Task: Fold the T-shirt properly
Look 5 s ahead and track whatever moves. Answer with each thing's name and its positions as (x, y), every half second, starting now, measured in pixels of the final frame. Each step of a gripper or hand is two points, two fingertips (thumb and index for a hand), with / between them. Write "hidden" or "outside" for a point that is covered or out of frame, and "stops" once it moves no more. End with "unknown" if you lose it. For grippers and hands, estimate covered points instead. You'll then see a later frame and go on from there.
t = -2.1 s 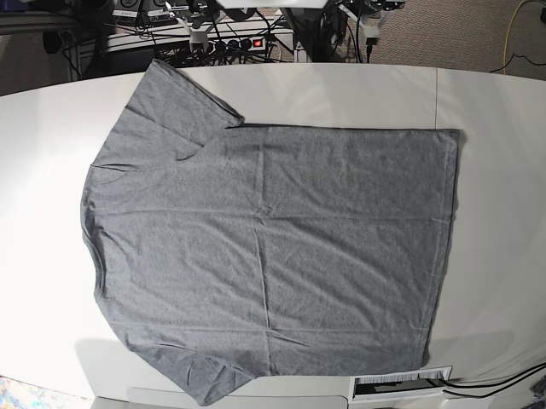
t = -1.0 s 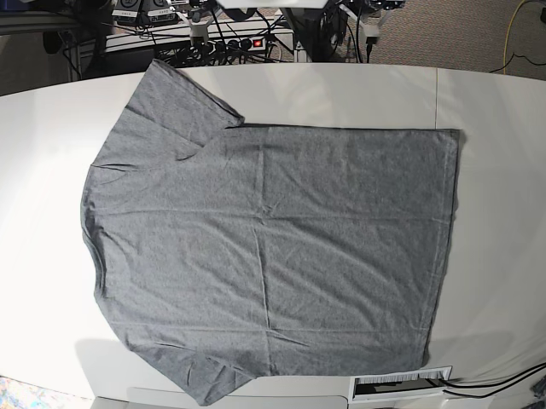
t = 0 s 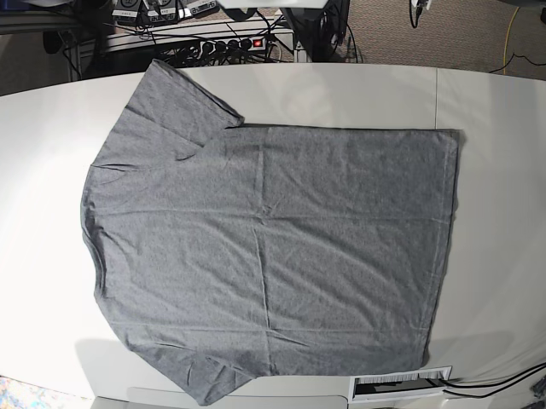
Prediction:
robot's left gripper: outside outside outside (418, 14)/(417, 13) (417, 49)/(417, 48) (417, 90)/(416, 89) (416, 119)/(416, 117) (443, 132)/(440, 121) (447, 129)/(444, 116) (447, 138)/(443, 125) (455, 145)/(451, 132)
robot's right gripper: outside outside outside (139, 21)/(139, 21) (133, 40)/(133, 40) (126, 49)/(125, 50) (122, 61)/(121, 61) (124, 60)/(119, 67) (118, 64)/(113, 72) stops

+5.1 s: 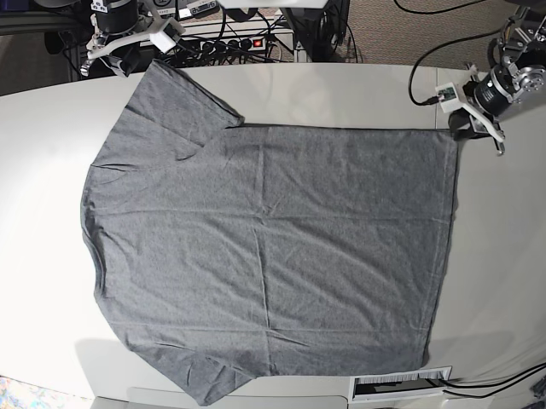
grey T-shirt: (261, 239) (261, 239) (261, 239) (261, 239) (261, 239) (261, 239) (261, 239) (263, 238) (272, 228) (278, 222) (278, 222)
robot's left gripper: (451, 140)/(447, 128) (426, 150)/(423, 138) (430, 157)/(430, 156) (428, 138)/(428, 136) (433, 151)/(429, 134) (444, 148)/(439, 130) (435, 159)/(431, 148) (443, 144)/(443, 142) (458, 122)/(458, 120) (442, 121)/(442, 119) (437, 121)/(436, 119)
robot's right gripper: (117, 65)/(112, 72) (117, 65)/(112, 72) (117, 65)/(112, 72) (118, 65)/(112, 72) (116, 68)/(111, 75) (116, 68)/(111, 75) (116, 68)/(110, 75) (111, 72)/(106, 80) (132, 60)/(122, 76) (151, 69)/(139, 84) (145, 61)/(134, 76)

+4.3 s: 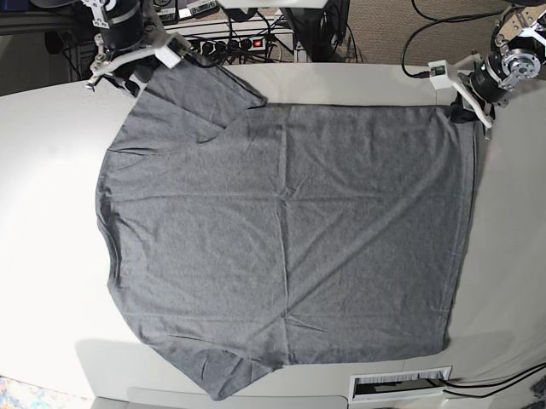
robot's left gripper: (450, 123)/(450, 121) (440, 120)/(439, 119) (437, 121)/(437, 120) (437, 122)/(437, 120) (437, 122)/(437, 120) (437, 122)/(437, 121) (436, 122)/(436, 120) (432, 123)/(432, 121) (432, 123)/(432, 121) (432, 122)/(432, 121) (445, 101)/(445, 100)
robot's right gripper: (135, 77)/(123, 91) (149, 63)/(138, 78) (142, 58)/(132, 73) (137, 86)/(126, 101) (136, 90)/(125, 104) (127, 92)/(127, 93) (159, 51)/(145, 68) (154, 65)/(141, 81) (151, 70)/(150, 71) (160, 68)/(160, 70) (155, 67)/(154, 68)

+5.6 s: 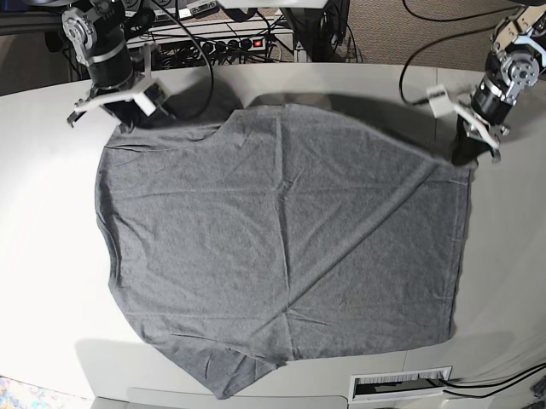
grey T-shirt: (276, 228) (274, 236) (273, 246) (277, 259) (278, 269) (278, 277) (279, 279) (280, 279) (278, 278) (274, 274) (273, 263)
robot's left gripper: (452, 164)/(451, 162) (458, 186)/(458, 185) (461, 207)/(460, 205) (447, 207)/(446, 206) (446, 253)/(445, 251) (448, 254)/(447, 253) (448, 258)/(447, 257) (449, 262)/(440, 255) (418, 242)/(418, 242) (411, 216)/(411, 216) (426, 195)/(426, 195)
robot's right gripper: (124, 119)/(123, 120) (122, 151)/(121, 152) (107, 180)/(106, 181) (102, 222)/(101, 223) (101, 268)/(100, 268) (98, 272)/(97, 272) (91, 272)/(87, 274) (99, 263)/(97, 264) (141, 239)/(140, 239) (128, 223)/(128, 223) (127, 212)/(127, 212)

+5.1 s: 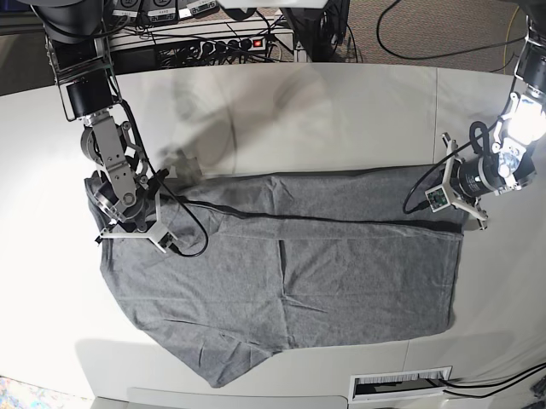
grey T-shirt: (273, 261) (272, 240) (272, 219) (271, 203) (271, 193) (275, 188) (279, 185) stops
robot's left gripper: (426, 189)/(426, 189) (429, 154)/(428, 153) (436, 135)/(436, 135) (436, 105)/(436, 105) (436, 100)/(436, 100) (445, 95)/(445, 94) (446, 125)/(446, 124) (465, 212)/(464, 211) (477, 262)/(474, 261) (469, 274)/(457, 269) (487, 275)/(474, 271)
robot's right gripper: (130, 207)/(129, 207) (136, 183)/(135, 183) (128, 156)/(128, 157) (121, 127)/(121, 128) (121, 122)/(121, 122) (122, 126)/(122, 126) (108, 135)/(107, 136) (99, 159)/(99, 160) (89, 176)/(88, 177) stops

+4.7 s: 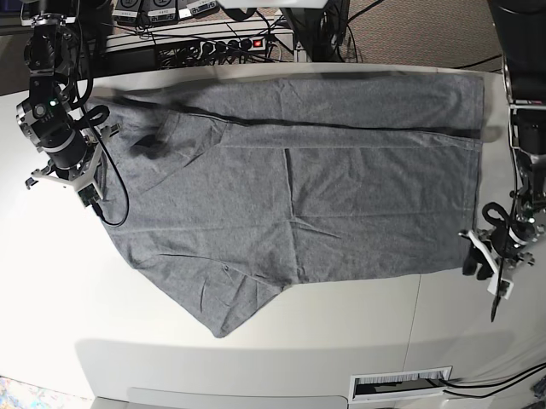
human hand: outside outside outside (0, 222)/(8, 231) (0, 194)/(15, 221) (0, 227)/(10, 239) (0, 188)/(14, 216) outside (0, 208)/(14, 225) (0, 210)/(12, 224) (2, 193)/(18, 216)
robot's left gripper: (477, 281)/(465, 276) (483, 272)/(470, 269) (459, 265)/(446, 262) (479, 273)/(466, 272) (479, 263)/(466, 261) (484, 276)/(472, 276) (482, 259)/(469, 257) (471, 265)/(463, 264) (491, 269)/(479, 268) (475, 259)/(462, 257) (487, 261)/(473, 259)

